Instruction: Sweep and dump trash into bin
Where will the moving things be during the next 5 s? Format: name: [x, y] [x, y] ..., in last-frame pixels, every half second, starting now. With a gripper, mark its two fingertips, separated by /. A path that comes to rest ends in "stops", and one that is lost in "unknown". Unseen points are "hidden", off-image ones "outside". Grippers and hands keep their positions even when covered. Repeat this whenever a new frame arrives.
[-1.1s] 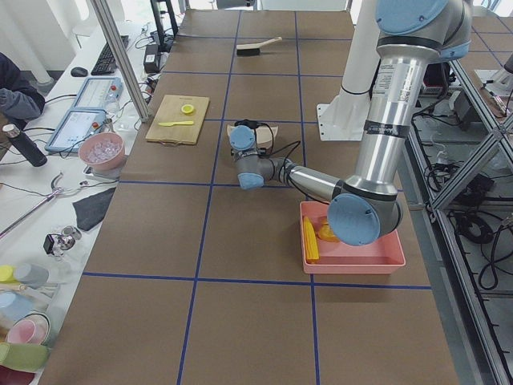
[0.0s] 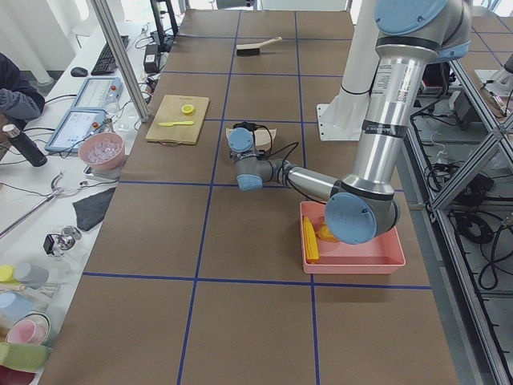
robot's left gripper: [245, 158]/[253, 158] [240, 159]/[257, 159] [238, 155]/[259, 154] [233, 169]/[255, 164] [219, 208]/[238, 191] [222, 243]/[230, 218] [230, 262]/[232, 234] [236, 270]/[236, 241] stops

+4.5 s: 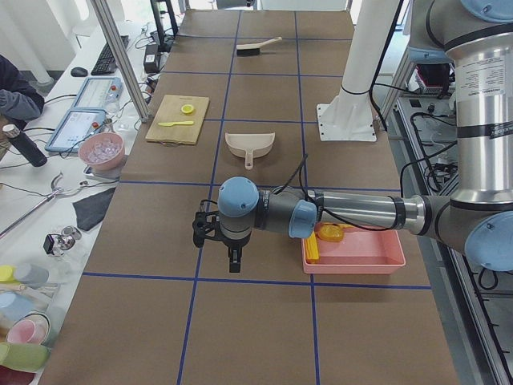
robot's left gripper: [234, 266]/[235, 237] [234, 268]/[235, 239] [235, 270]/[235, 241] [235, 268]/[236, 240] [235, 266]/[236, 237] [236, 263]/[237, 234] [241, 262]/[241, 233] [245, 261]/[246, 232] [246, 262]/[247, 233] [243, 268]/[244, 239] [241, 272]/[242, 243]

